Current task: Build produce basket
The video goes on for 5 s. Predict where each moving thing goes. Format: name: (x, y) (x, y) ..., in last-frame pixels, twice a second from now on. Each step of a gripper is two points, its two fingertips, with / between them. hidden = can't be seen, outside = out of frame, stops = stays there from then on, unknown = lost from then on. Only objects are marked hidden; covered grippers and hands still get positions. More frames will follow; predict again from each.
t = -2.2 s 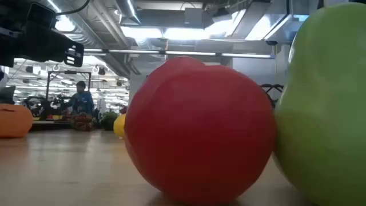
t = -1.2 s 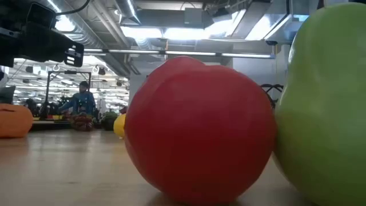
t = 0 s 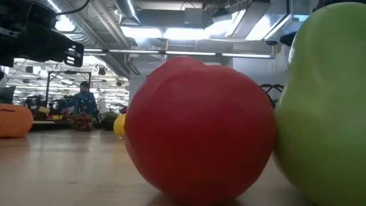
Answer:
robot's left gripper: (70, 41)/(70, 41) (70, 41)/(70, 41) (73, 43)/(73, 43) (87, 16)/(87, 16) (95, 12)/(95, 12) (99, 15)/(99, 15) (95, 10)/(95, 10) (96, 10)/(96, 10) (95, 10)/(95, 10) (100, 18)/(100, 18) (100, 18)/(100, 18)
robot's right gripper: (279, 39)/(279, 39) (261, 35)/(261, 35) (249, 25)/(249, 25) (251, 15)/(251, 15) (257, 7)/(257, 7) (258, 6)/(259, 16) (287, 36)/(300, 47) (312, 50)/(331, 58) (309, 53)/(327, 62) (309, 53)/(327, 62) (314, 57)/(332, 64)

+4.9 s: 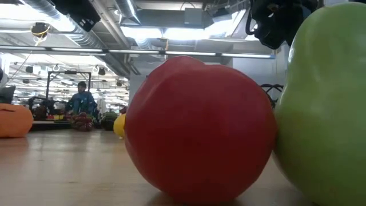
yellow lemon: hidden hidden hidden hidden hidden hidden hidden hidden hidden (258, 42) (241, 57)
robot's left gripper: (100, 18)/(100, 18) (99, 18)/(99, 18) (100, 18)/(100, 18) (102, 21)/(102, 21) (102, 21)/(102, 21) (102, 21)/(102, 21) (102, 21)/(102, 21) (102, 21)/(102, 21) (102, 21)/(102, 21) (102, 21)/(102, 21) (104, 11)/(104, 11)
robot's right gripper: (305, 58)/(323, 66) (336, 61)/(351, 68) (340, 92)/(359, 99) (326, 106)/(344, 111) (323, 115)/(341, 118) (325, 128)/(344, 129) (328, 131)/(342, 132) (320, 121)/(333, 121) (305, 68)/(317, 72) (246, 33)/(256, 38) (237, 60)/(246, 61)

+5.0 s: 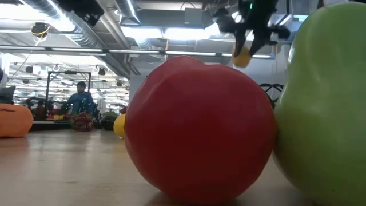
robot's left gripper: (104, 11)/(104, 11) (125, 16)/(125, 16) (136, 26)/(136, 26) (137, 26)/(137, 26) (137, 27)/(137, 27) (137, 26)/(137, 26) (137, 26)/(137, 26) (137, 26)/(137, 26) (130, 9)/(130, 9) (126, 2)/(126, 2) outside
robot's right gripper: (237, 60)/(246, 61) (243, 99)/(252, 100) (250, 111)/(259, 112) (247, 120)/(257, 121) (246, 120)/(256, 122) (243, 124)/(256, 126) (242, 113)/(255, 115) (232, 69)/(242, 74) outside/(234, 10) outside outside

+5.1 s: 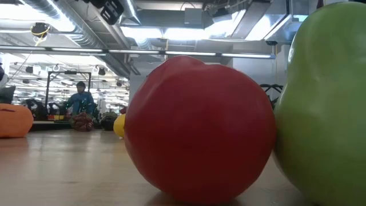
green pear: (340, 108) (340, 108) (340, 108) (340, 108) (340, 108) (340, 108) (340, 108) (340, 108) (340, 108) (349, 108) (360, 109)

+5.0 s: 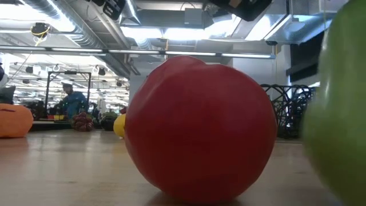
green pear: (360, 109) (364, 110) (312, 84) (249, 35) (220, 36) (212, 48) (223, 64) (232, 76) hidden hidden hidden
robot's left gripper: outside outside outside outside outside (132, 9)/(132, 9) (142, 27)/(142, 27) (145, 29)/(145, 29) stops
robot's right gripper: outside outside outside outside (204, 14)/(204, 14) (207, 26)/(207, 26) (215, 47)/(215, 47) (227, 71)/(227, 71) (229, 93)/(229, 93) (228, 100)/(228, 100) (230, 101)/(230, 101)

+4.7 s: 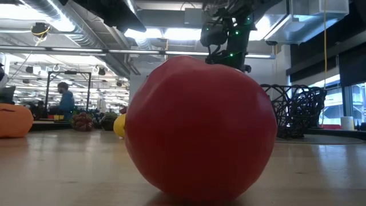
robot's left gripper: (146, 30)/(146, 30) (146, 31)/(146, 31) (146, 31)/(146, 31) (146, 33)/(146, 33) (136, 44)/(136, 44) (130, 41)/(130, 41) (130, 40)/(128, 37) (128, 48)/(126, 43) (143, 72)/(137, 71) (155, 101)/(148, 103) (156, 105)/(149, 107)
robot's right gripper: (228, 98)/(228, 98) (229, 102)/(229, 102) (229, 104)/(231, 103) (223, 88)/(227, 87) (204, 37)/(204, 40) (197, 4)/(197, 13) outside/(196, 2) outside/(197, 2) outside/(200, 4) stops

